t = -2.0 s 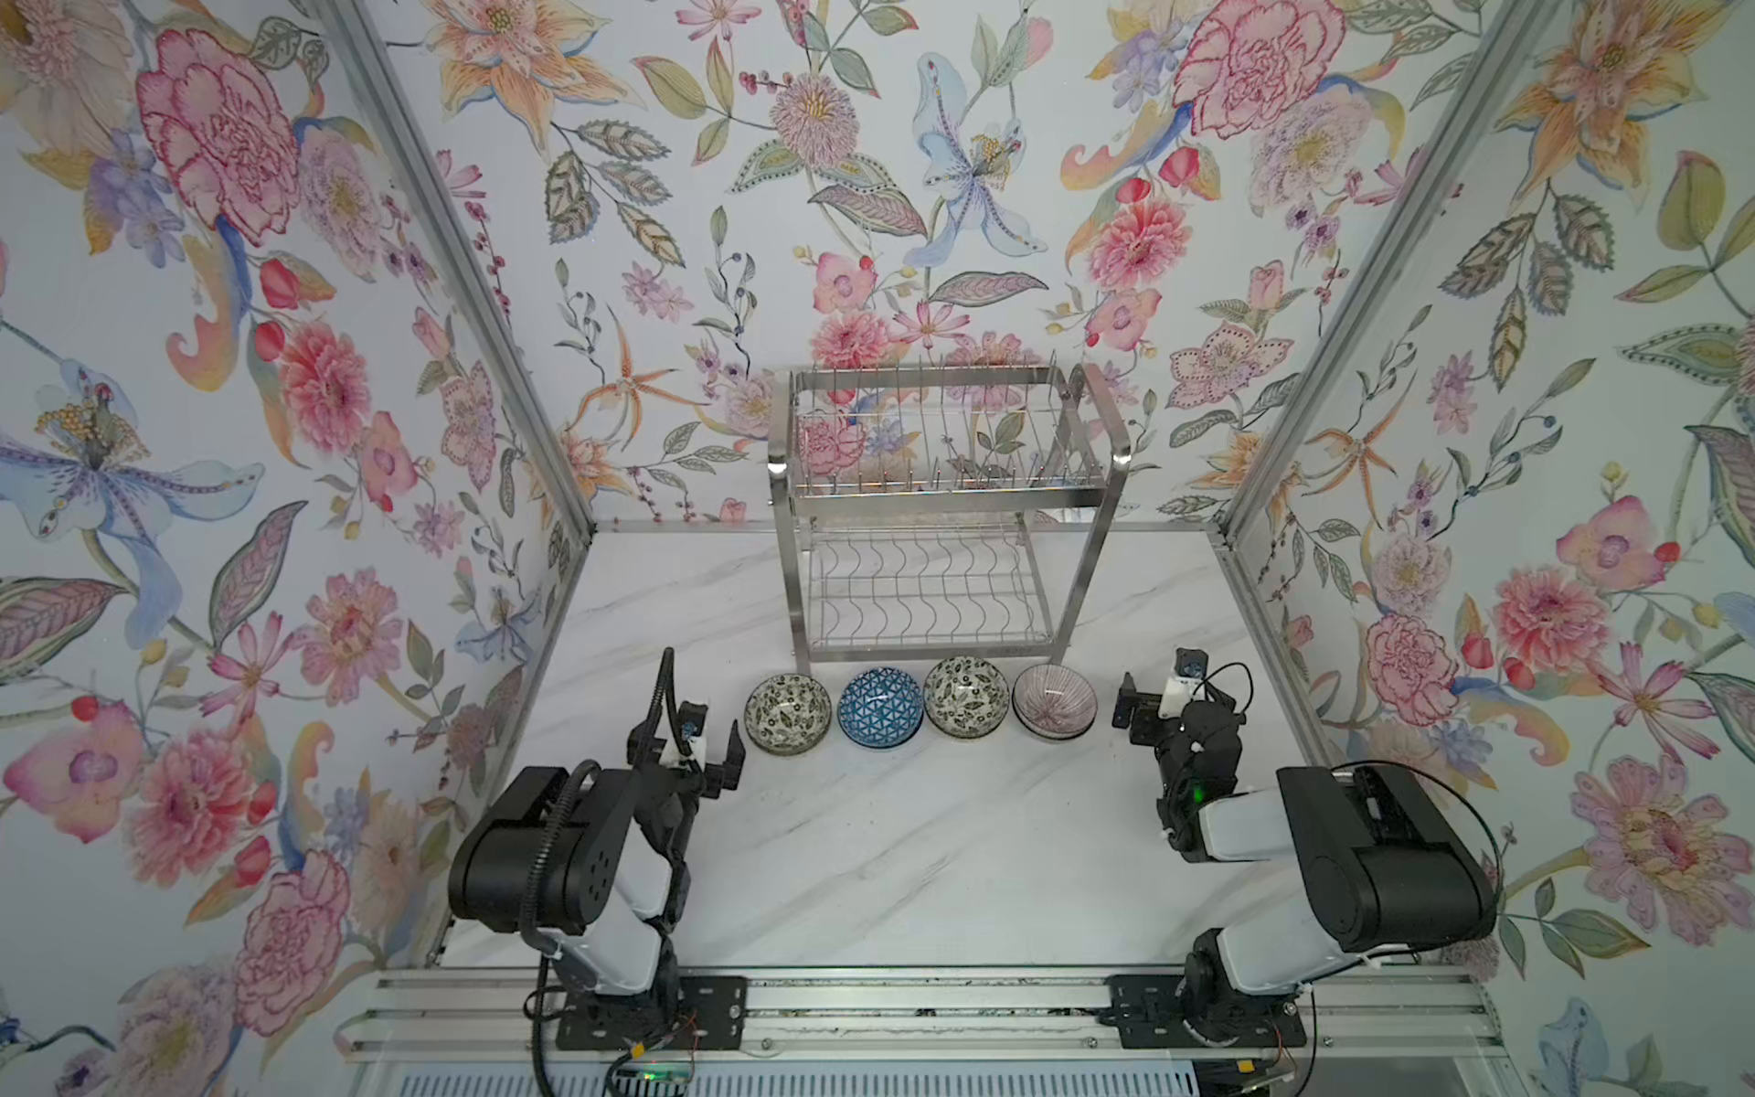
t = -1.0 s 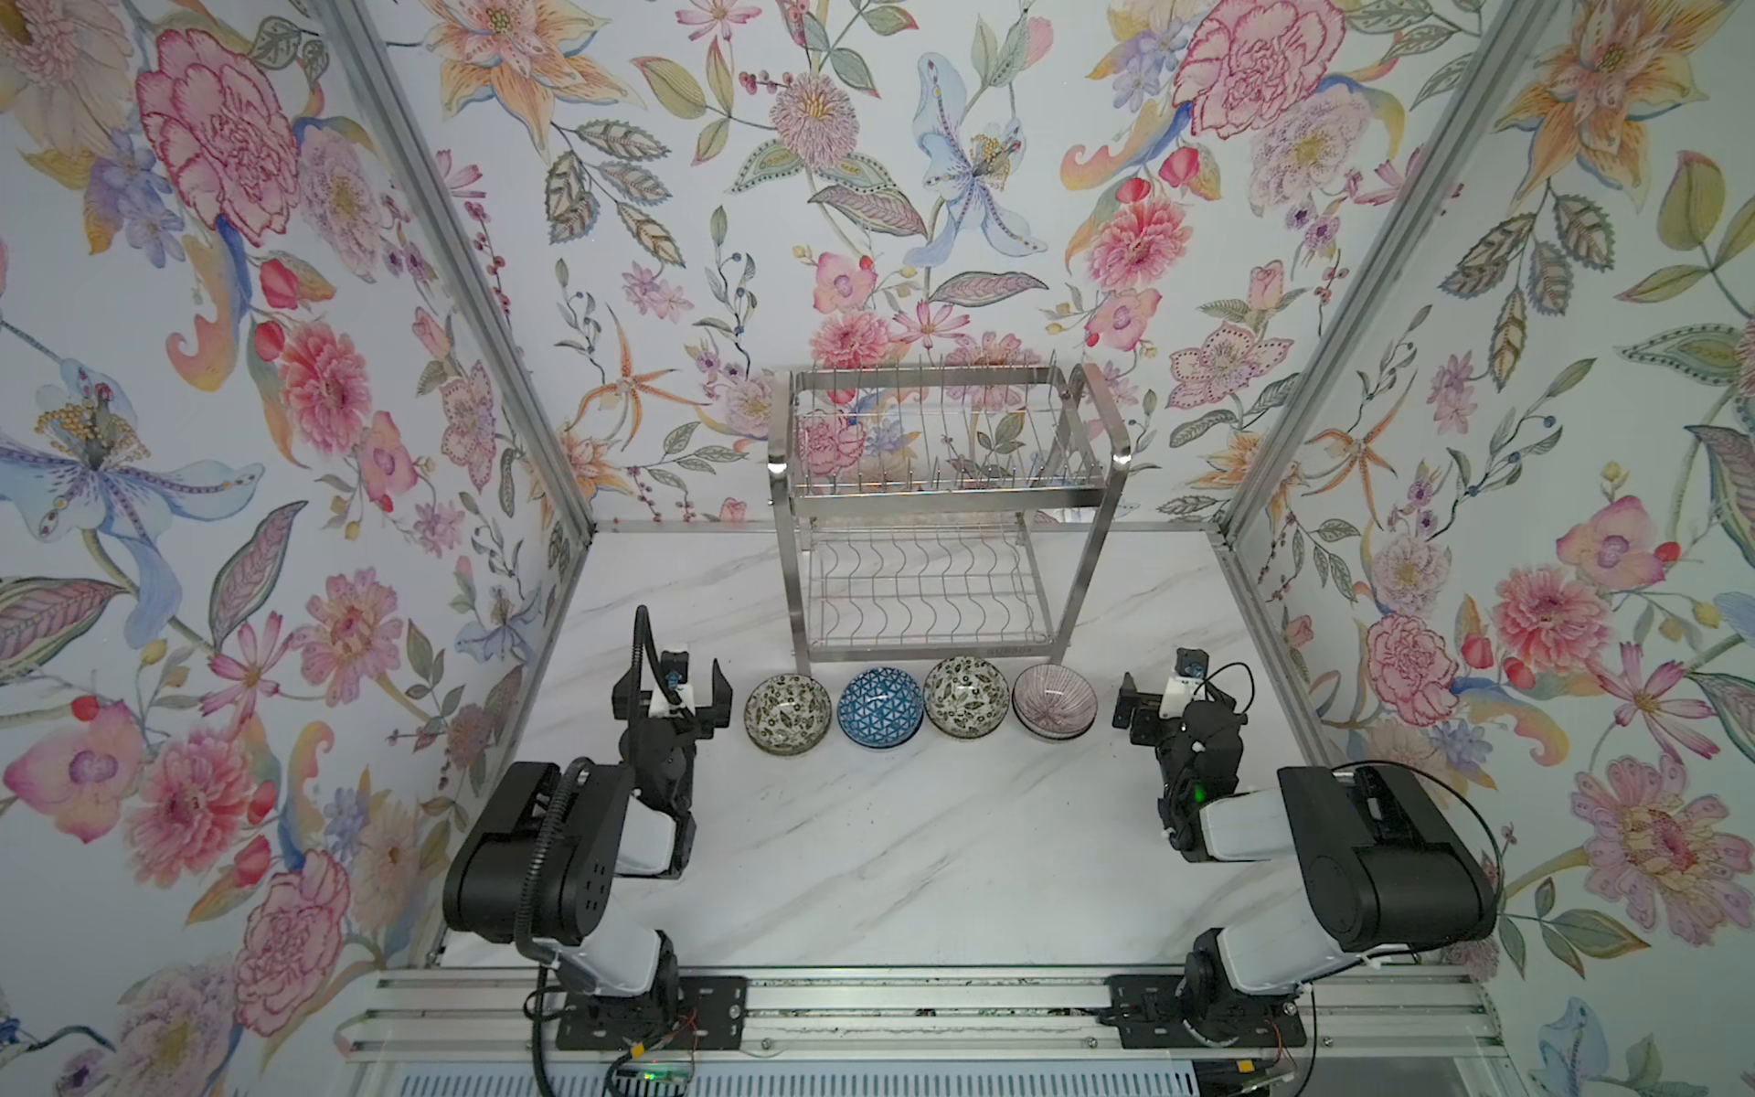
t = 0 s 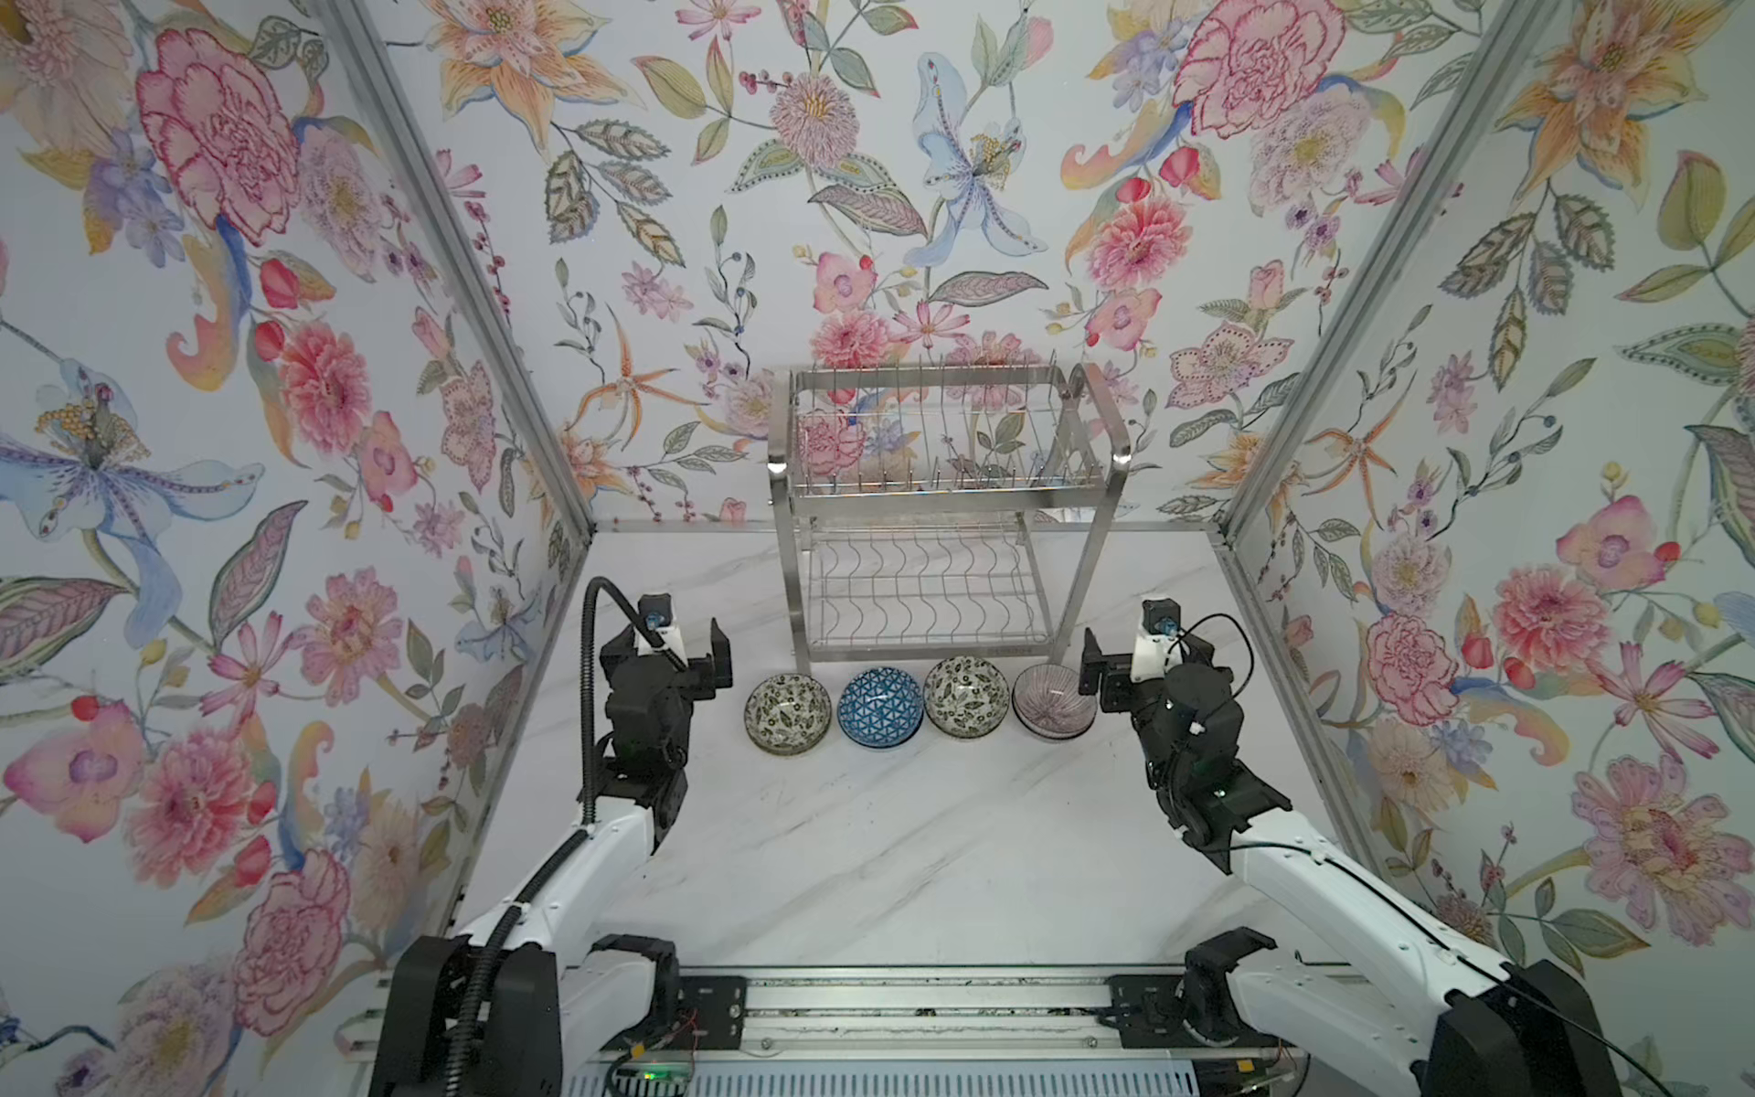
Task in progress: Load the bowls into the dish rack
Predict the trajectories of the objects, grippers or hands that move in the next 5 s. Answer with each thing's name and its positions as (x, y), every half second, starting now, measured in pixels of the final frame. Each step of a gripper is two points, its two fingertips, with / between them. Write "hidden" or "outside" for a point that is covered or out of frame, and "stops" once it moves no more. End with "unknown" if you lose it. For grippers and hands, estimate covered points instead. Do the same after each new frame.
leaf-patterned bowl with pink outside: (787, 713) (787, 713) (787, 713) (787, 713) (790, 705) (787, 705) (787, 705) (787, 704) (787, 702) (789, 684) (837, 677)
robot's left gripper: (636, 628)/(714, 623) (705, 681)/(774, 690) (727, 694)/(769, 699) (739, 692)/(767, 696) (750, 694)/(756, 695) (739, 689)/(760, 692) (741, 695)/(763, 699) (752, 690)/(758, 691) (748, 687)/(752, 688) (745, 672)/(750, 673) (795, 660)/(800, 661)
robot's right gripper: (1089, 634)/(1168, 629) (1027, 654)/(1099, 632) (1023, 657)/(1094, 633) (1031, 639)/(1104, 619) (1029, 644)/(1101, 624) (1028, 646)/(1100, 626) (1031, 650)/(1102, 631) (1034, 651)/(1106, 631) (1035, 652)/(1107, 634) (1033, 653)/(1104, 634) (980, 670)/(1047, 650)

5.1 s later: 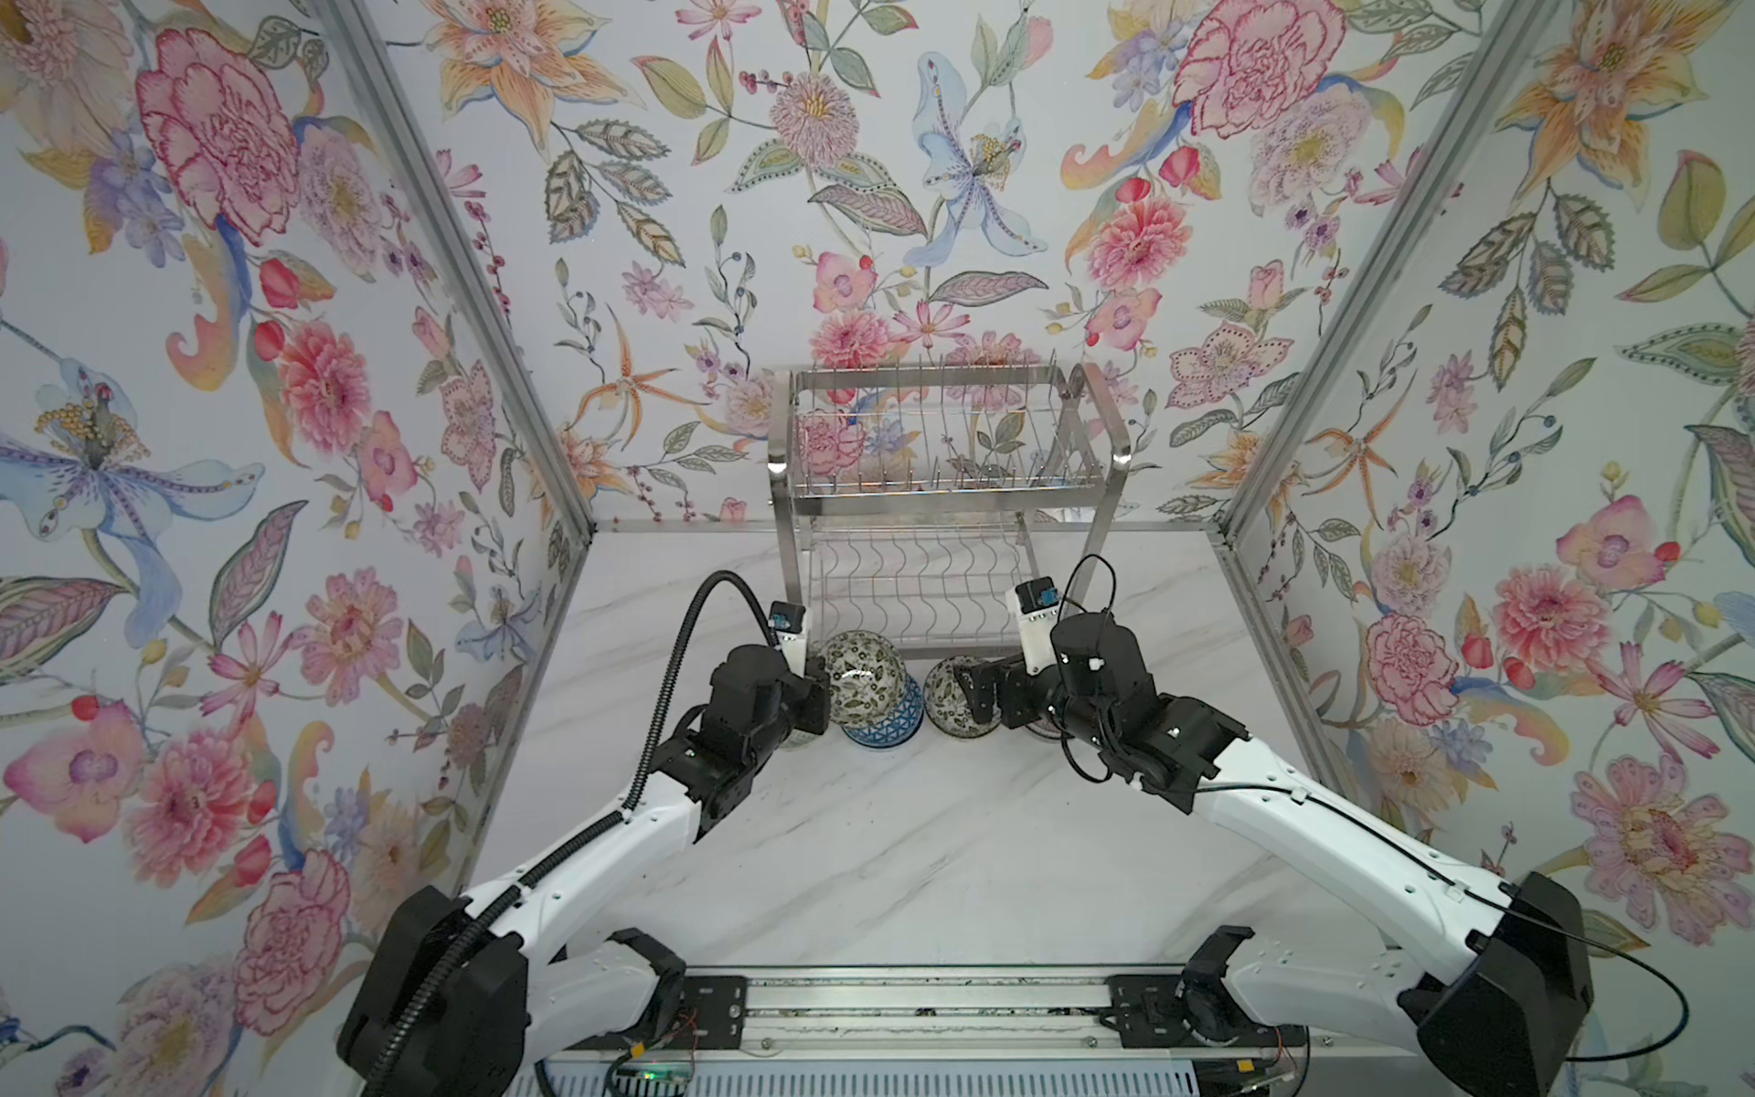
leaf-patterned bowl with pink outside: (858, 677) (893, 686) (909, 685) (922, 679) (936, 674) (966, 646) (988, 614) (998, 586) (996, 558) (995, 543) (997, 540)
robot's left gripper: (820, 663)/(824, 664) (863, 671)/(868, 672) (875, 667)/(879, 668) (880, 664)/(884, 665) (851, 639)/(915, 663) (764, 616)/(835, 640) (711, 624)/(783, 650) (717, 635)/(786, 661) stops
robot's right gripper: (957, 670)/(1023, 651) (924, 676)/(976, 669) (926, 686)/(950, 686) (928, 675)/(938, 675) (946, 678)/(956, 677) (991, 646)/(1003, 643) (1028, 605)/(1038, 600) (1018, 564)/(1027, 558) (998, 537)/(1003, 532) (1013, 522)/(1018, 516) (1017, 519)/(1023, 513)

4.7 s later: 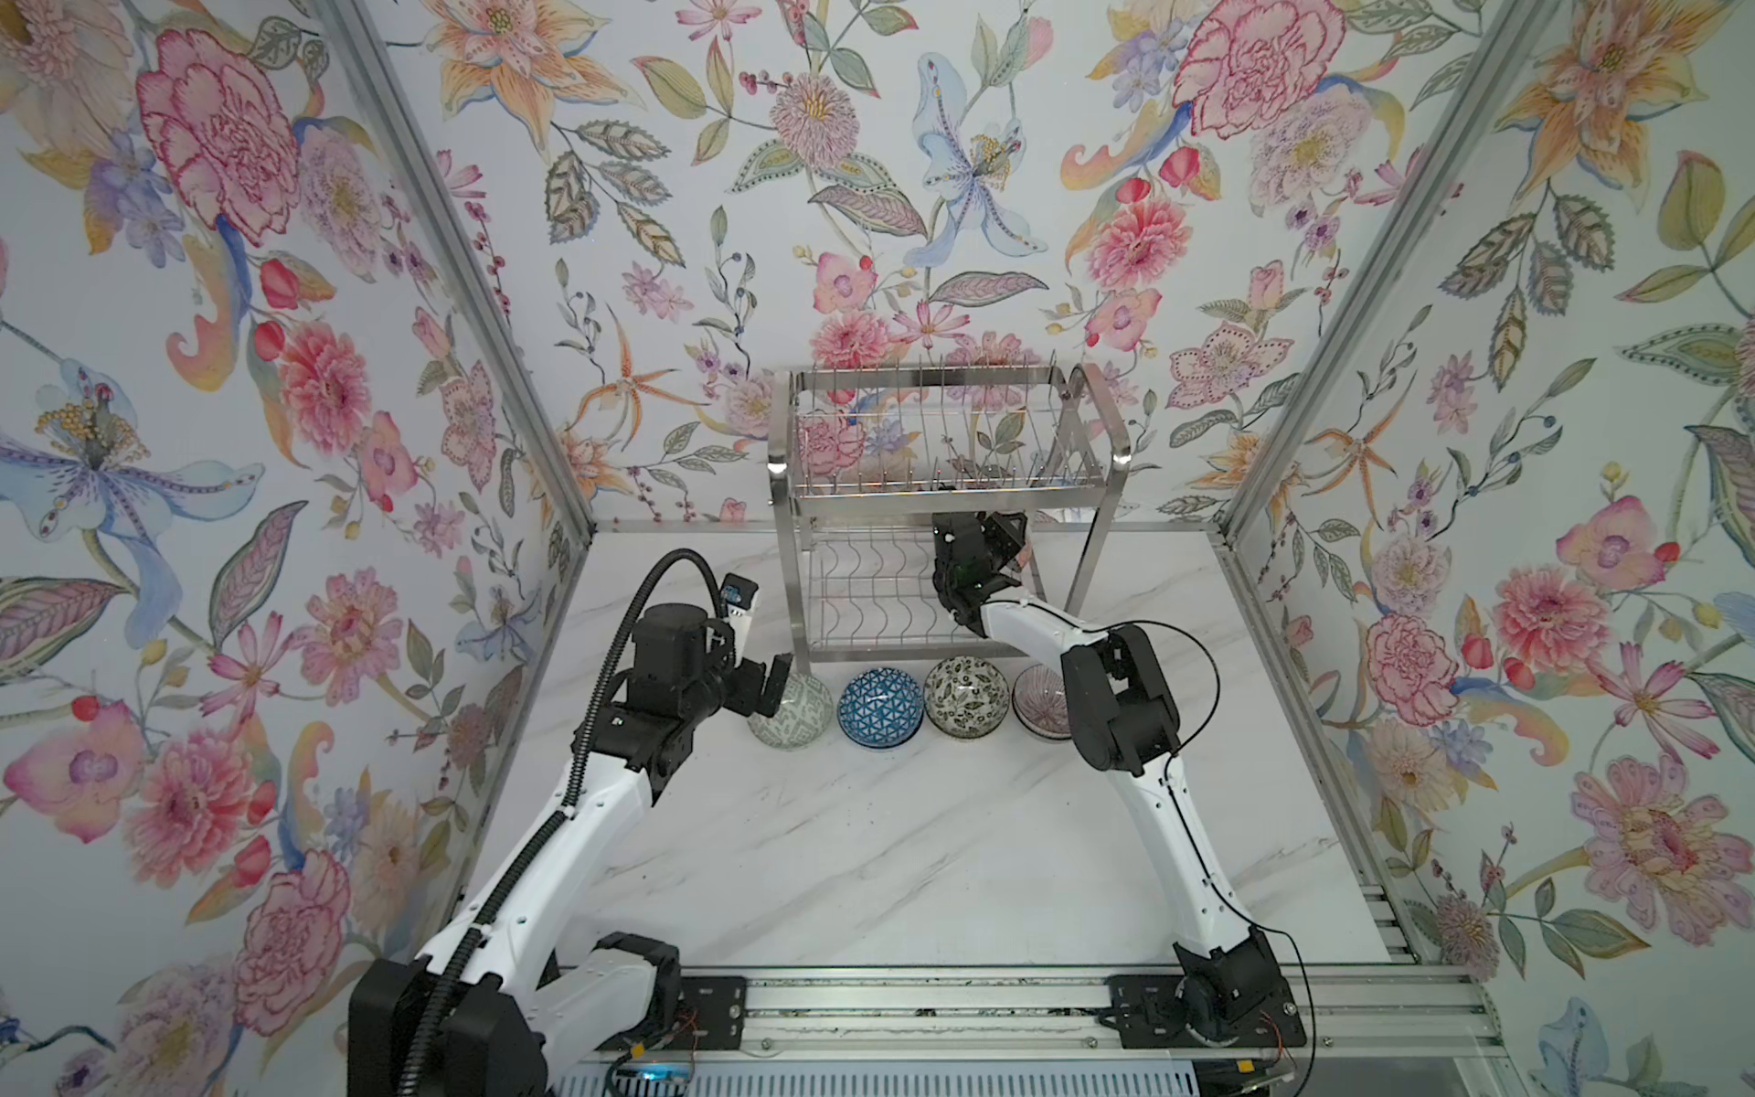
robot's left gripper: (722, 632)/(790, 659) (724, 632)/(792, 660) (725, 632)/(793, 660) (728, 633)/(795, 661) (728, 633)/(795, 661) (736, 646)/(803, 677) (775, 655)/(841, 686) (802, 674)/(860, 696) (824, 678)/(862, 693) (839, 682)/(863, 692) (844, 686)/(858, 692)
robot's right gripper: (1016, 521)/(1021, 516) (1015, 519)/(1021, 514) (1010, 532)/(1023, 519) (1001, 534)/(1037, 500) (971, 566)/(1012, 526) (953, 614)/(1003, 571) (985, 657)/(1050, 624) (1035, 646)/(1107, 629) stops

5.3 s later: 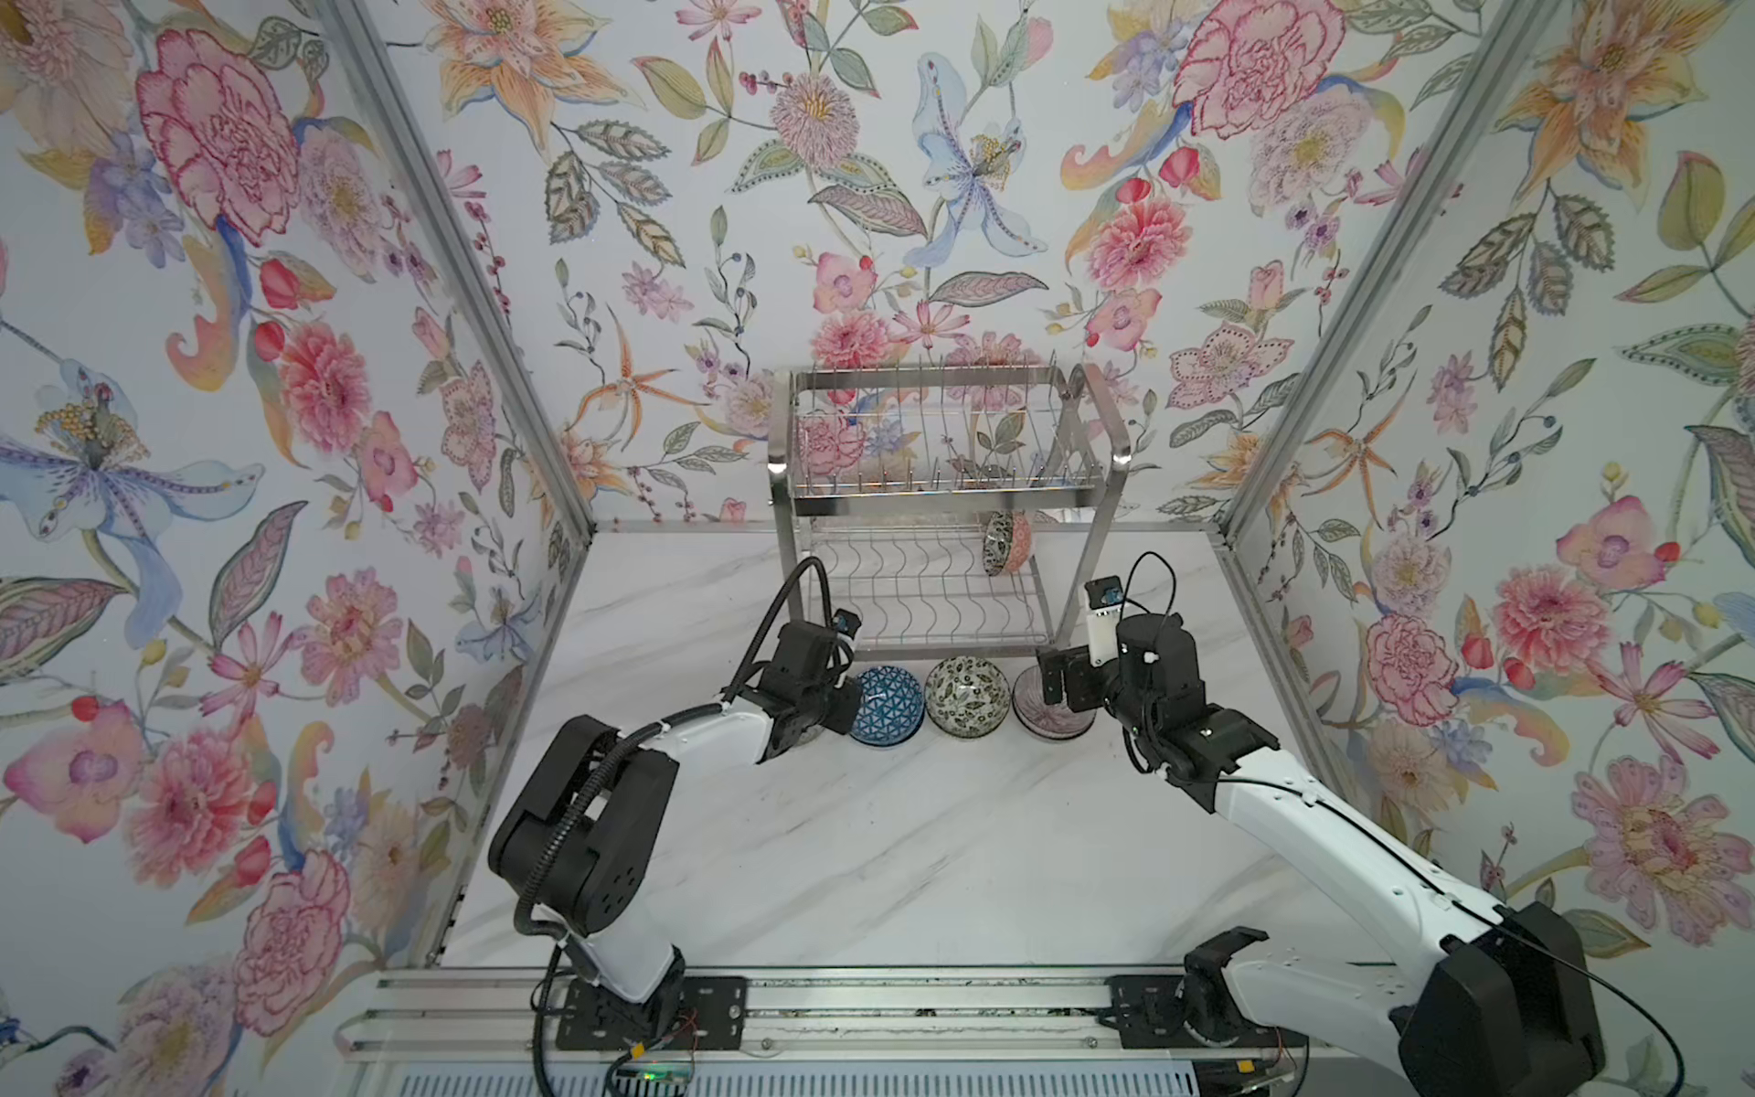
dark blue patterned bowl: (883, 705) (880, 702) (874, 702) (872, 702) (872, 702) (872, 703) (872, 704) (874, 702) (875, 686) (887, 665) (928, 659)
robot's left gripper: (849, 688)/(855, 691) (847, 684)/(852, 686) (841, 676)/(844, 677) (842, 675)/(845, 676) (838, 674)/(852, 680) (836, 685)/(853, 692) (844, 683)/(849, 685) (845, 681)/(850, 683) (843, 663)/(848, 665) (852, 638)/(856, 639) (892, 640)/(896, 641)
robot's right gripper: (1039, 651)/(1110, 636) (1043, 650)/(1114, 635) (1044, 654)/(1115, 638) (1046, 656)/(1117, 641) (1046, 656)/(1117, 641) (1045, 656)/(1116, 641) (1047, 655)/(1117, 640) (1048, 658)/(1118, 643) (1049, 658)/(1120, 644) (1027, 663)/(1096, 650) (944, 674)/(1005, 665)

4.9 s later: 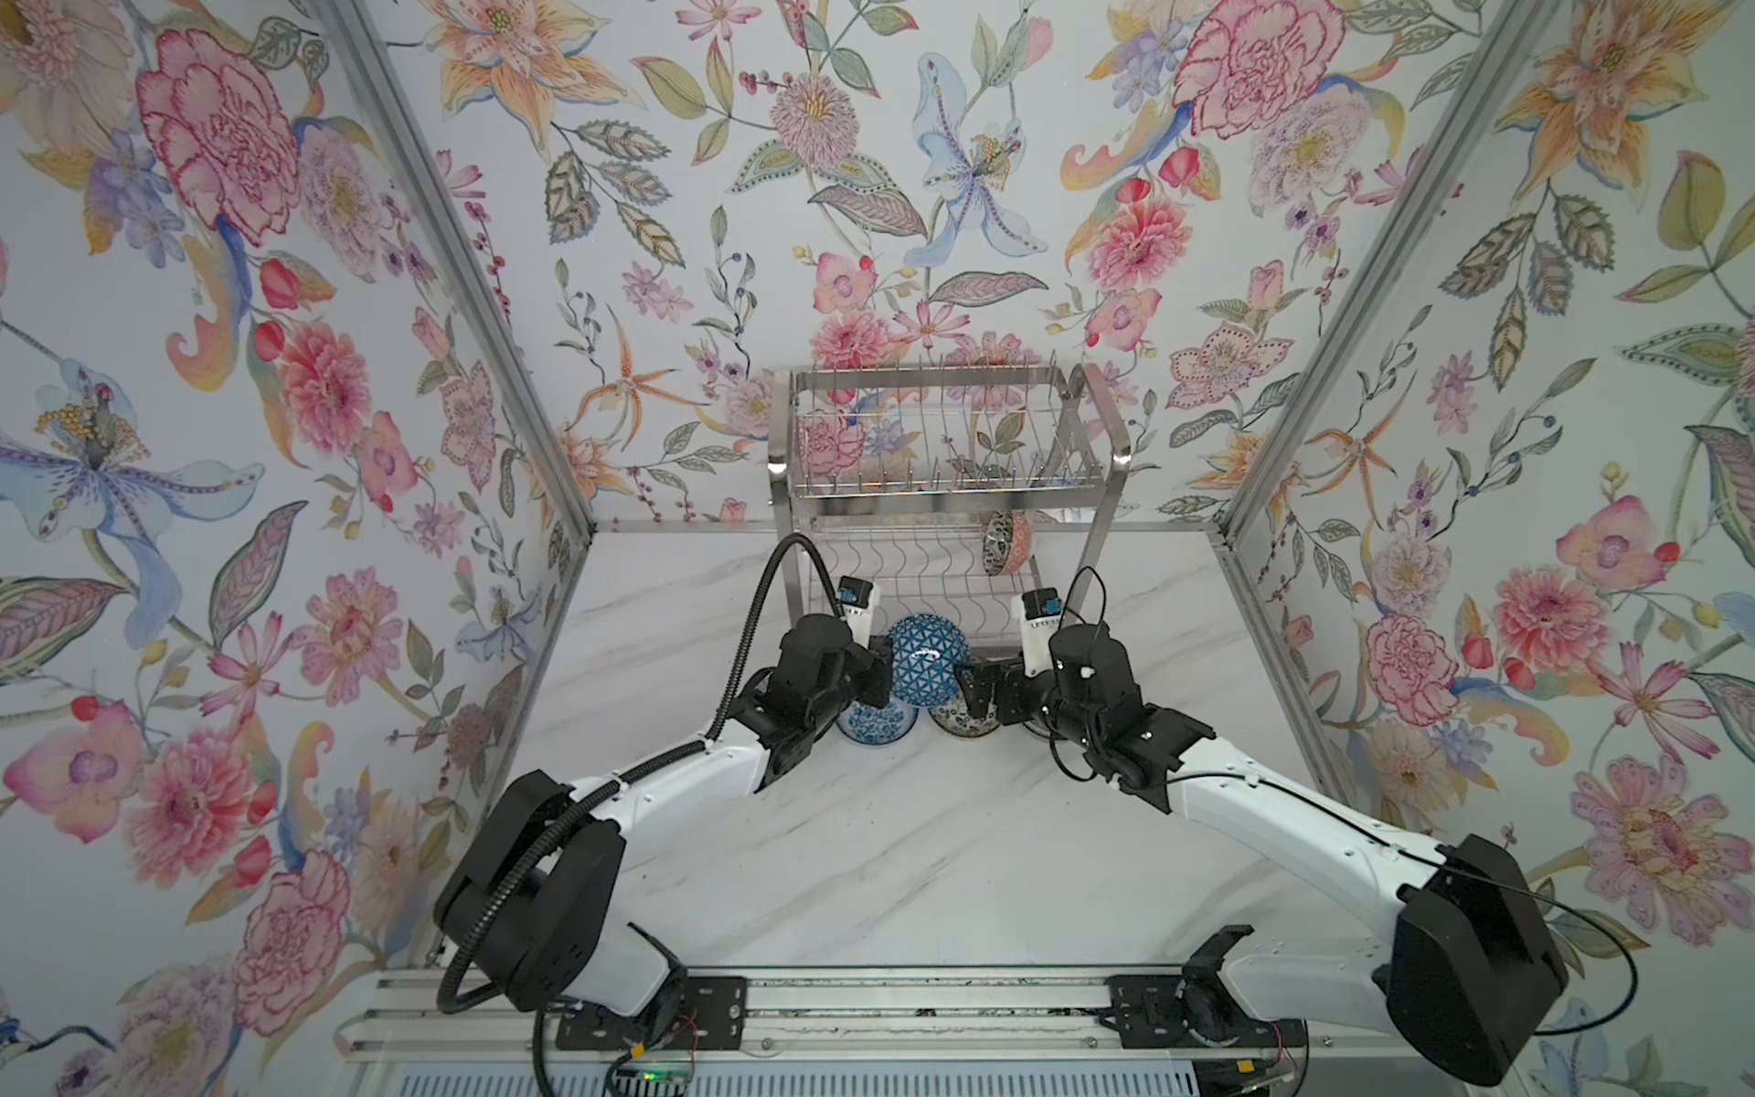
dark blue patterned bowl: (924, 658) (943, 662) (946, 666) (959, 651) (974, 617) (983, 589) (1001, 582) (1007, 585) (1012, 591) stops
robot's left gripper: (887, 642)/(892, 643) (913, 647)/(917, 648) (904, 649)/(927, 657) (816, 597)/(884, 630) (717, 620)/(787, 646) stops
robot's right gripper: (955, 669)/(1017, 658) (944, 660)/(974, 661) (967, 663)/(972, 664) (990, 649)/(996, 648) (1014, 601)/(1021, 599) (1006, 561)/(1010, 558) (1035, 549)/(1039, 546) (1034, 558)/(1037, 555) (1039, 568)/(1043, 565) (1035, 578)/(1043, 570) (1017, 594)/(1054, 564)

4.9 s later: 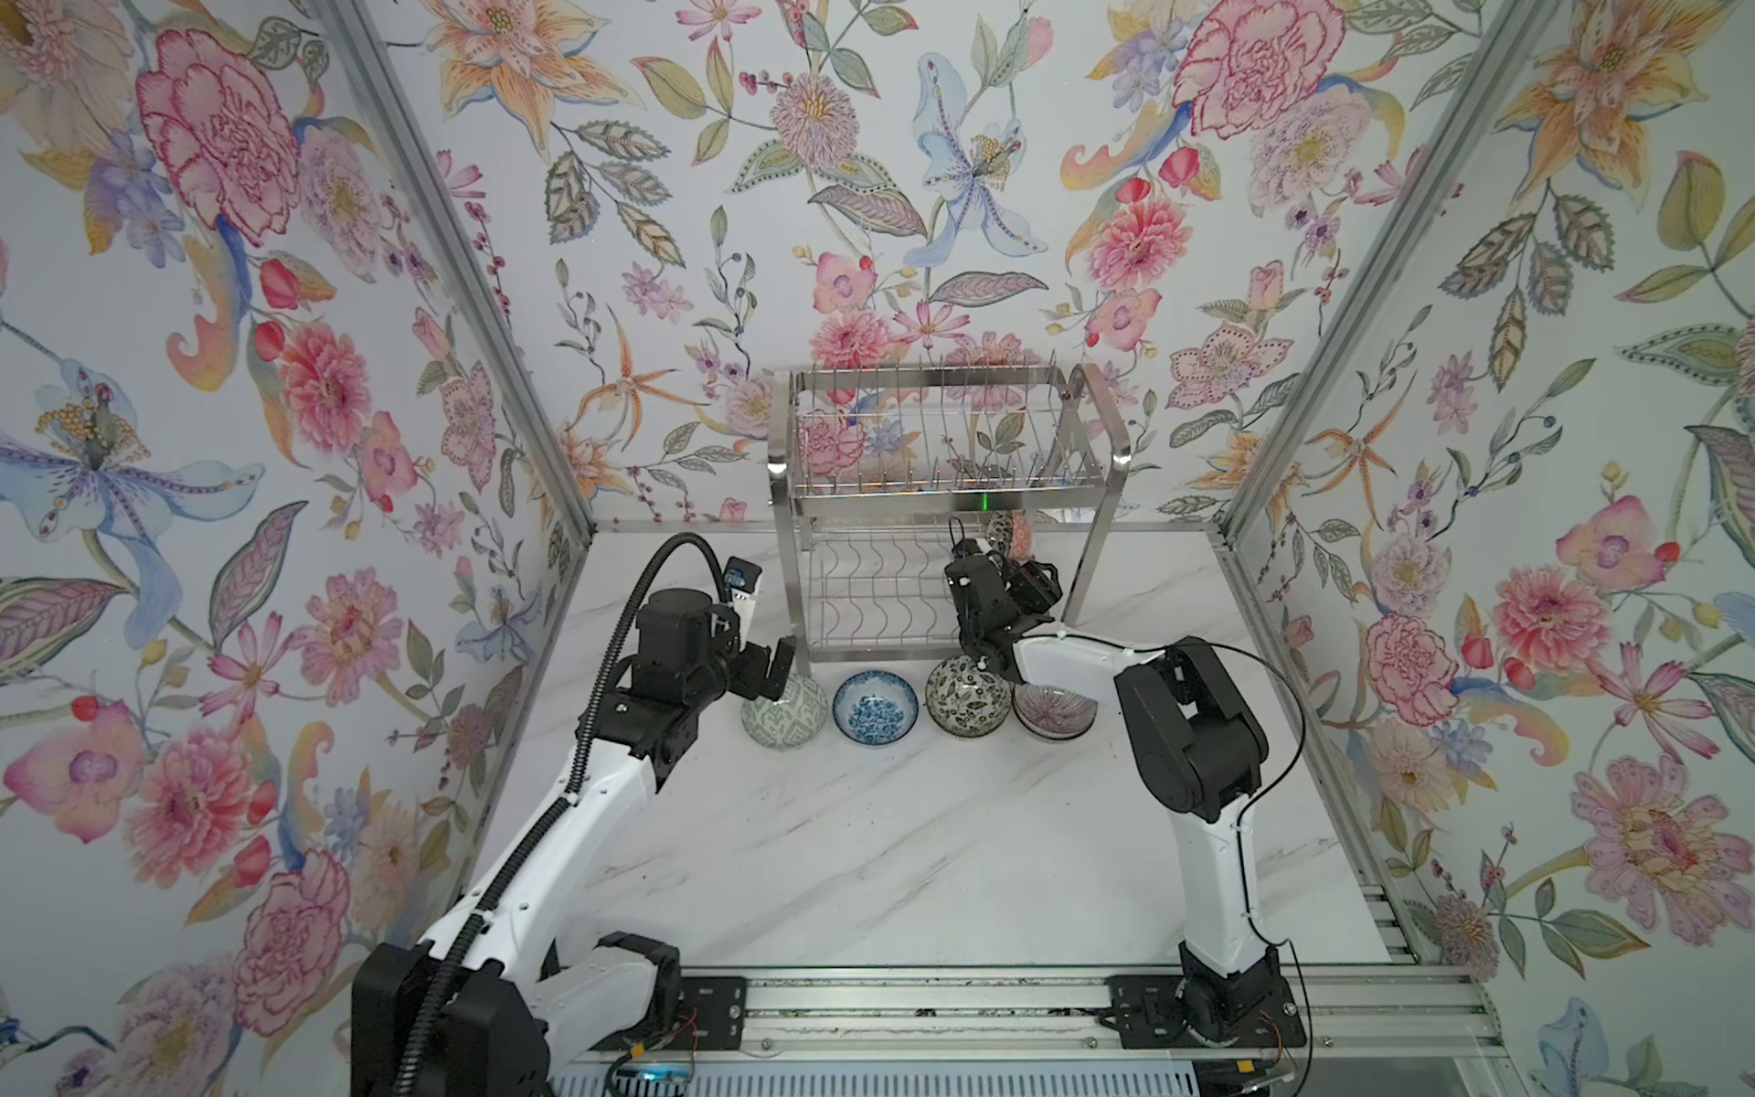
robot's left gripper: (723, 615)/(793, 641) (725, 615)/(794, 642) (735, 619)/(804, 648) (789, 624)/(856, 660) (853, 648)/(915, 682) (883, 674)/(941, 703) (915, 673)/(946, 688) (930, 673)/(945, 680) (940, 668)/(943, 670) (931, 663)/(935, 665) (924, 659)/(949, 673)
robot's right gripper: (1023, 592)/(1053, 568) (995, 597)/(1041, 559) (971, 620)/(1028, 581) (1009, 652)/(1078, 621) (1021, 658)/(1090, 633) (1034, 655)/(1104, 635) stops

